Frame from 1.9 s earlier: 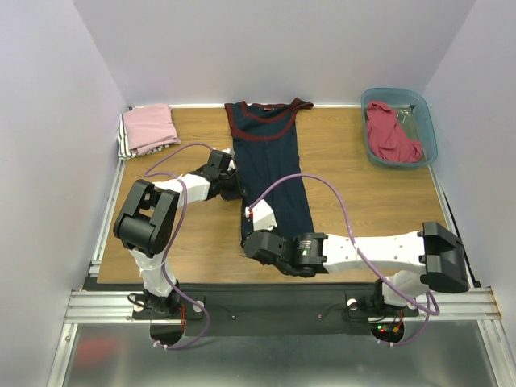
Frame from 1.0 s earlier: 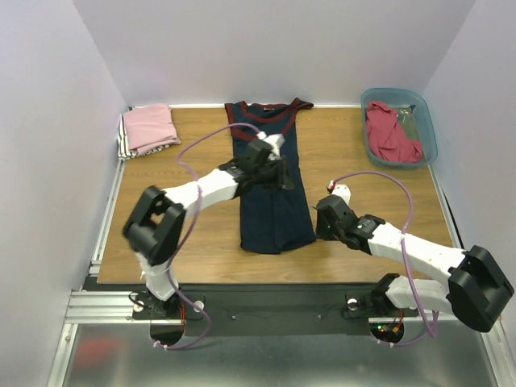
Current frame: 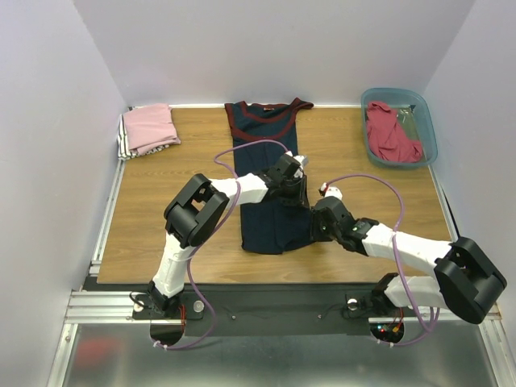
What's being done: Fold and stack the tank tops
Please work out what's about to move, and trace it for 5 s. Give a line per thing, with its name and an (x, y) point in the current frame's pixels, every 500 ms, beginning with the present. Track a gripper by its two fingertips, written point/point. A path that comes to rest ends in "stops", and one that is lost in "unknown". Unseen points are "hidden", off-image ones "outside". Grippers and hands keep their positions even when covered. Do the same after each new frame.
robot's left gripper: (304, 206)/(310, 206) (303, 205)/(308, 205) (303, 205)/(308, 205) (303, 205)/(307, 205) (303, 205)/(307, 205) (303, 205)/(307, 205) (304, 204)/(307, 204) (304, 204)/(306, 204) (302, 202)/(303, 202) (298, 196)/(299, 196) (294, 194)/(300, 194)
robot's right gripper: (307, 231)/(314, 231) (308, 233)/(315, 233) (308, 233)/(317, 234) (313, 233)/(319, 233) (312, 232)/(319, 233) (310, 230)/(317, 231) (313, 232)/(314, 232) (315, 235)/(315, 235) (311, 248)/(311, 248) (309, 259)/(312, 260) (311, 229)/(320, 231)

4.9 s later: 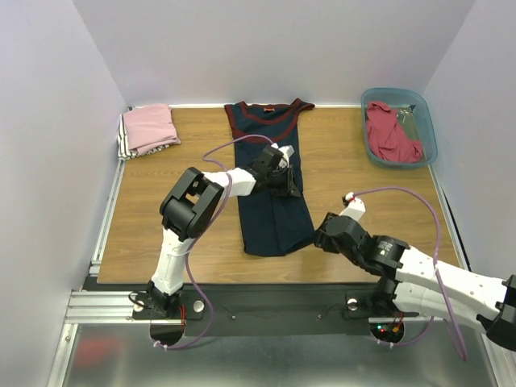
navy tank top with maroon trim: (271, 177) (270, 177) (270, 177) (270, 178) (270, 179) (270, 187) (271, 195) (271, 186) (271, 173) (270, 163) (271, 166)
robot's left gripper: (295, 195)/(300, 194) (263, 196)/(272, 194) (226, 242)/(238, 234) (236, 242)/(245, 237) (241, 251)/(247, 247) (250, 255)/(250, 255) (253, 274)/(253, 274) (250, 216)/(250, 216) (252, 185)/(252, 185) (246, 172)/(246, 172) (248, 181)/(248, 181)
robot's right gripper: (311, 233)/(319, 235) (311, 218)/(323, 221) (303, 239)/(314, 240) (301, 237)/(309, 238) (302, 241)/(308, 242) (304, 243)/(305, 243) (299, 267)/(299, 267) (297, 213)/(298, 214) (298, 186)/(299, 186) (296, 174)/(297, 174) (297, 182)/(298, 183)

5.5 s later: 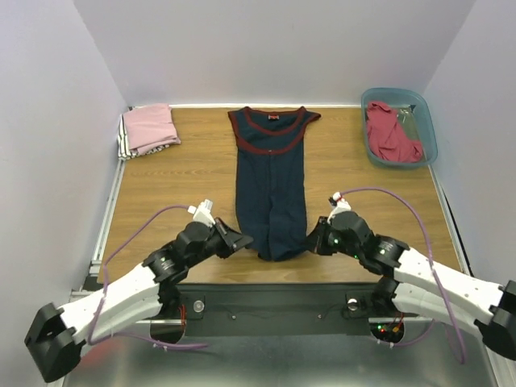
navy tank top with maroon trim: (272, 181) (271, 192) (272, 194) (272, 189) (272, 186) (272, 186) (272, 184) (270, 185) (263, 184) (261, 185) (262, 189)
robot's left gripper: (250, 238)/(250, 238) (257, 269)/(257, 269) (241, 222)/(241, 222) (241, 195)/(241, 195) (243, 183)/(252, 178) (237, 173)/(242, 170) (258, 221)/(258, 221) (258, 220)/(258, 220) (227, 210)/(227, 210) (218, 185)/(218, 185) (224, 176)/(228, 173)
robot's right gripper: (299, 244)/(300, 244) (284, 273)/(285, 273) (299, 225)/(300, 225) (304, 203)/(305, 203) (299, 189)/(318, 193) (292, 187)/(308, 189) (278, 194)/(291, 194) (288, 161)/(301, 162) (276, 190)/(289, 188) (255, 225)/(269, 221) (261, 206)/(266, 205)

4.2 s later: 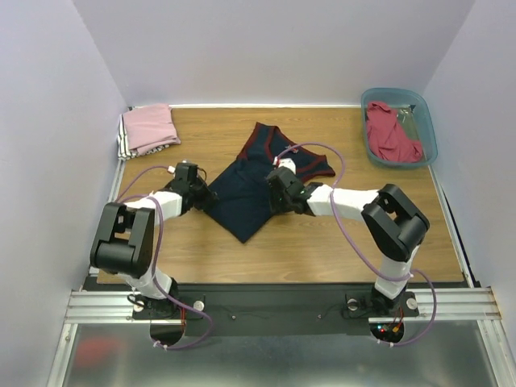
navy tank top with maroon trim: (260, 182) (261, 187) (262, 191) (263, 192) (263, 191) (260, 191) (258, 192) (258, 192) (258, 192) (262, 195) (263, 195)
robot's left gripper: (217, 199)/(217, 199) (223, 186)/(226, 184) (232, 190)/(233, 190) (234, 215)/(234, 215) (233, 214)/(233, 214) (230, 216)/(233, 214) stops
robot's right gripper: (271, 208)/(283, 206) (258, 214)/(274, 211) (253, 214)/(258, 212) (257, 219)/(265, 216) (271, 212)/(271, 212) (255, 185)/(261, 184) (233, 183)/(239, 181) (241, 182)/(246, 180) (250, 175)/(250, 175) (260, 172)/(260, 172) (260, 177)/(260, 177)

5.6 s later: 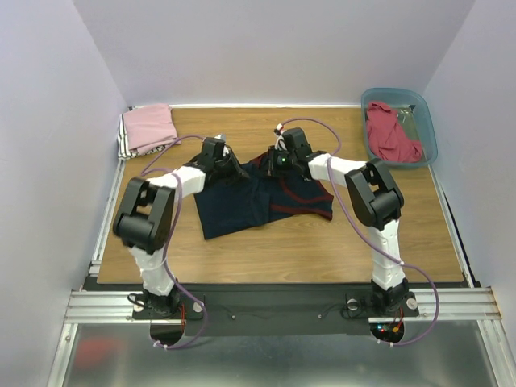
navy tank top with maroon trim: (260, 194) (259, 191) (257, 187) (256, 185) (256, 185) (256, 185) (256, 185) (256, 185) (256, 184) (255, 186) (246, 198)
robot's left gripper: (246, 179)/(250, 176) (252, 165)/(256, 163) (255, 169)/(259, 166) (255, 168)/(259, 165) (255, 167)/(258, 164) (255, 167)/(258, 164) (254, 166)/(257, 164) (253, 166)/(257, 164) (253, 166)/(257, 164) (252, 163)/(259, 158) (247, 155)/(255, 150)
robot's right gripper: (256, 175)/(257, 175) (259, 175)/(260, 175) (265, 165)/(272, 165) (253, 202)/(259, 200) (256, 199)/(266, 195) (248, 203)/(257, 199) (256, 205)/(262, 201) (262, 199)/(263, 199) (273, 203)/(273, 203) (268, 207)/(268, 207) (246, 219)/(246, 219)

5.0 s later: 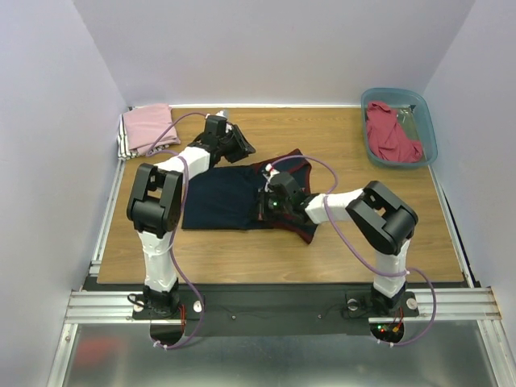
robot's left gripper: (247, 155)/(255, 150) (237, 168)/(244, 163) (258, 199)/(264, 197) (305, 215)/(306, 215) (311, 228)/(312, 228) (310, 231)/(310, 231) (310, 230)/(310, 231) (310, 230)/(311, 230) (310, 229)/(311, 229) (310, 230)/(311, 230) (308, 222)/(314, 223)
robot's right gripper: (247, 218)/(247, 218) (243, 209)/(251, 209) (278, 213)/(289, 213) (304, 245)/(313, 246) (301, 254)/(311, 254) (305, 245)/(307, 245) (304, 234)/(305, 234) (300, 238)/(307, 238) (303, 248)/(310, 247) (304, 235)/(305, 235) (310, 232)/(311, 232)

